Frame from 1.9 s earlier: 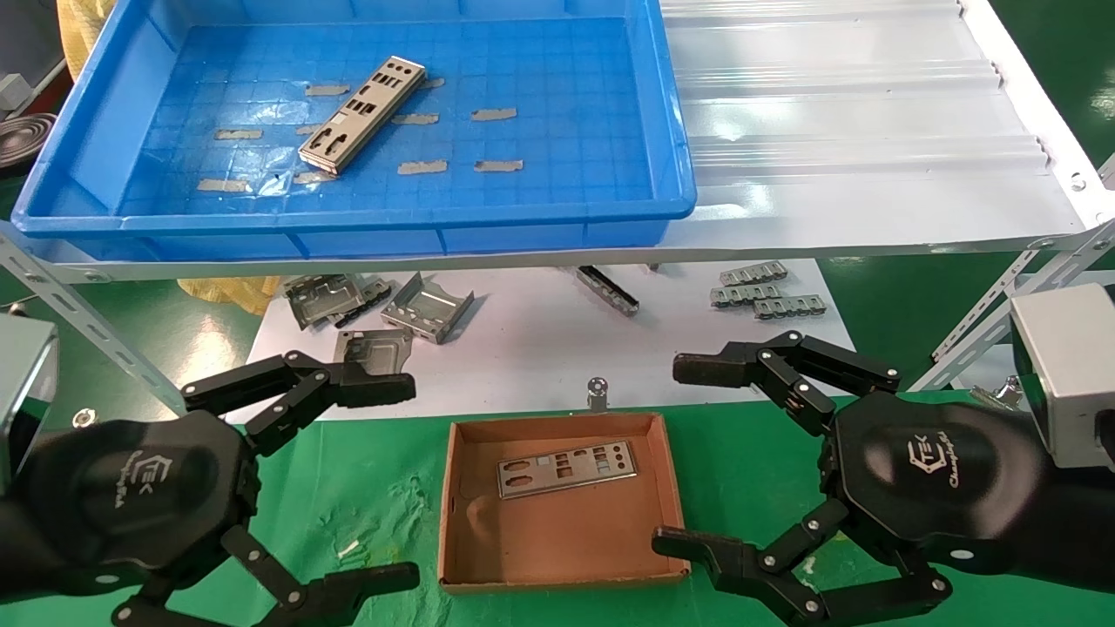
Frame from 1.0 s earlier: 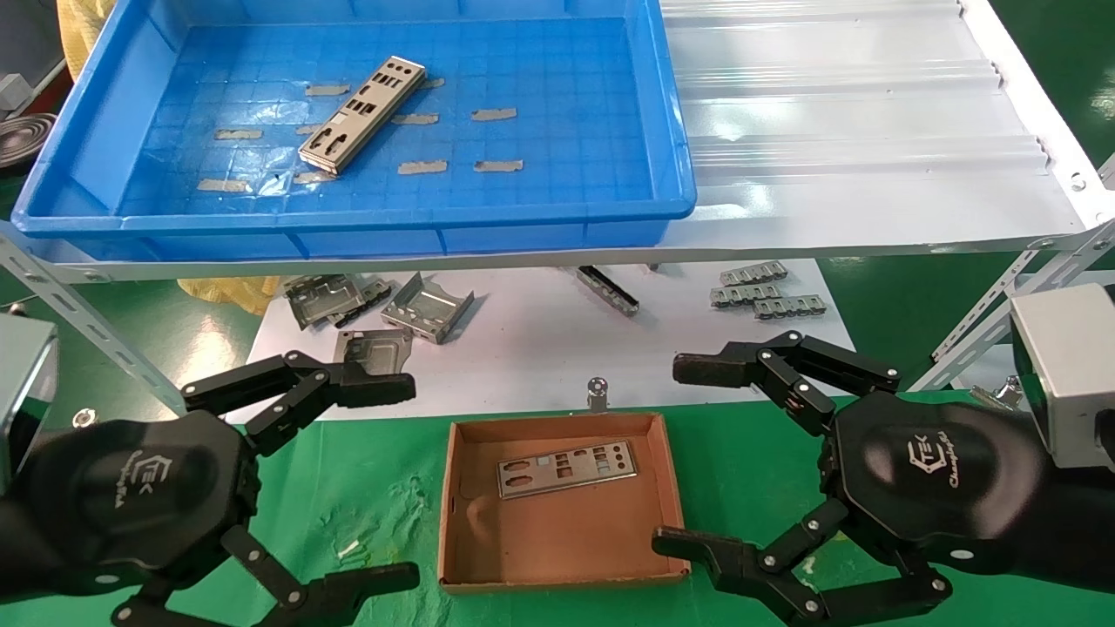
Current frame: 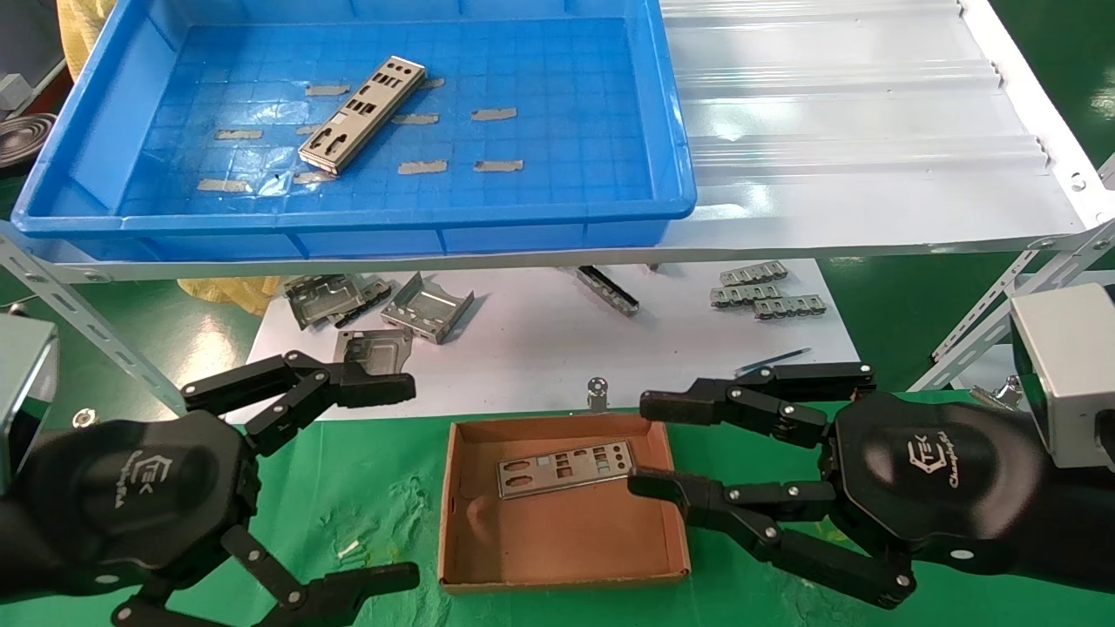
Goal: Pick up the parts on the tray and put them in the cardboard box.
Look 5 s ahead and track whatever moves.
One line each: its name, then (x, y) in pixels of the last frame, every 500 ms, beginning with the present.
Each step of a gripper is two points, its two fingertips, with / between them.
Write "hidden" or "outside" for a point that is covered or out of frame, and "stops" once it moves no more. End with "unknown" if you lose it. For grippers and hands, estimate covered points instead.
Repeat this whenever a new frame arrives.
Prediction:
metal I/O shield plate: (362, 111) (362, 111) (362, 111) (362, 111) (362, 111) (362, 111) (362, 111) (363, 112) (363, 109) (356, 85) (359, 87)
metal I/O shield plate: (362, 115) (362, 115) (362, 115) (362, 115) (362, 115) (362, 115) (362, 115) (363, 115) (363, 112) (355, 93) (355, 105)
robot's left gripper: (409, 554)/(405, 403) (413, 529)/(406, 381) (444, 223)/(409, 129) (455, 75)/(405, 21) (416, 67)/(357, 29) (412, 91)/(354, 56) (412, 98)/(358, 62) (411, 92)/(374, 68) (403, 76)/(380, 61) (397, 55)/(375, 40) (402, 64)/(380, 50)
robot's right gripper: (688, 479)/(692, 416) (684, 454)/(685, 437) (684, 449)/(685, 442) (684, 449)/(685, 442) (684, 450)/(685, 441) (686, 466)/(688, 426) (696, 498)/(701, 403) (709, 519)/(713, 390) stops

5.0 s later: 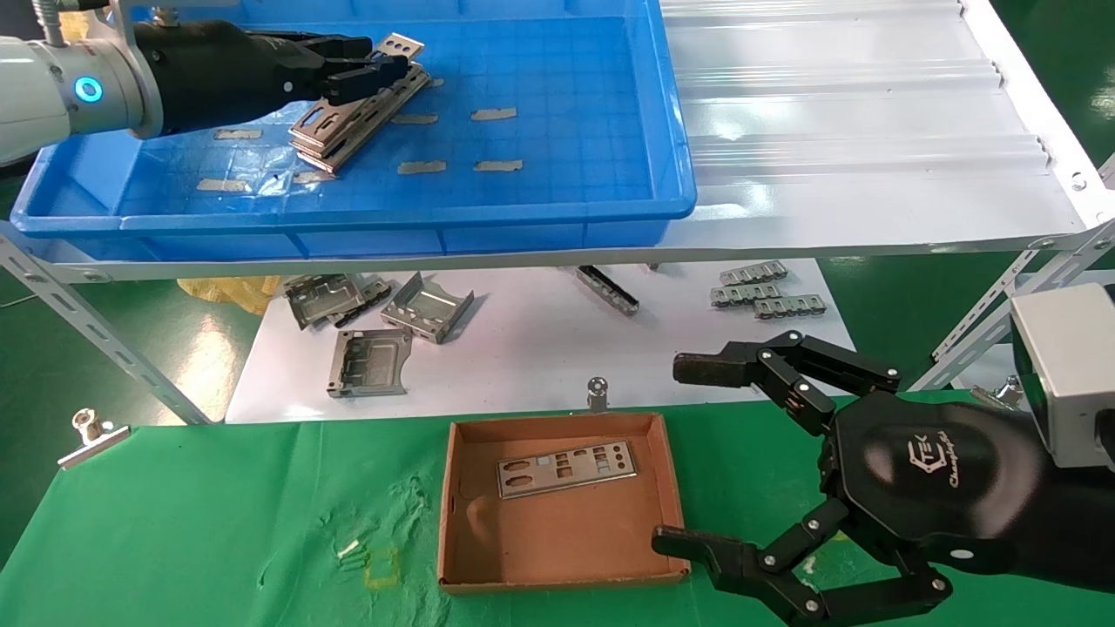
metal I/O shield plate: (359, 87) (387, 104) (456, 199) (531, 416) (550, 477) (562, 511) (563, 503) stops
robot's left gripper: (402, 64)/(380, 50) (436, 70)/(417, 53) (496, 161)/(485, 133) (566, 419)/(563, 384) (596, 517)/(596, 484) (603, 498)/(601, 466) (609, 508)/(604, 456) (613, 545)/(602, 460) (595, 525)/(580, 433) (549, 489)/(531, 395) (492, 477)/(475, 373)

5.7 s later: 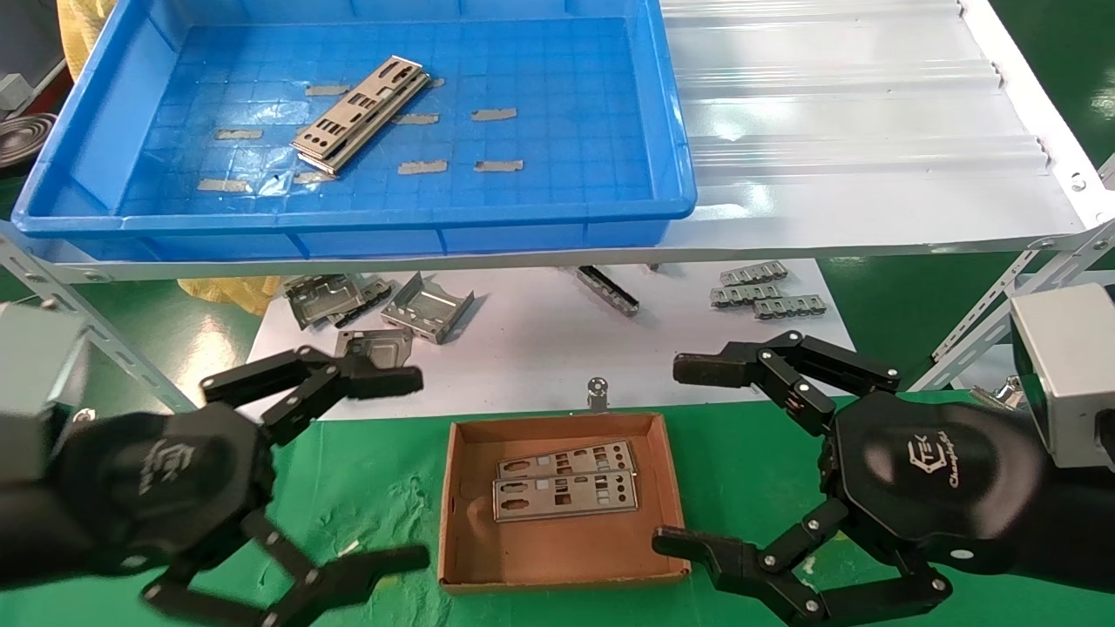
robot's left gripper: (416, 542)/(410, 396) (405, 566)/(402, 408) (408, 558)/(404, 404) stops

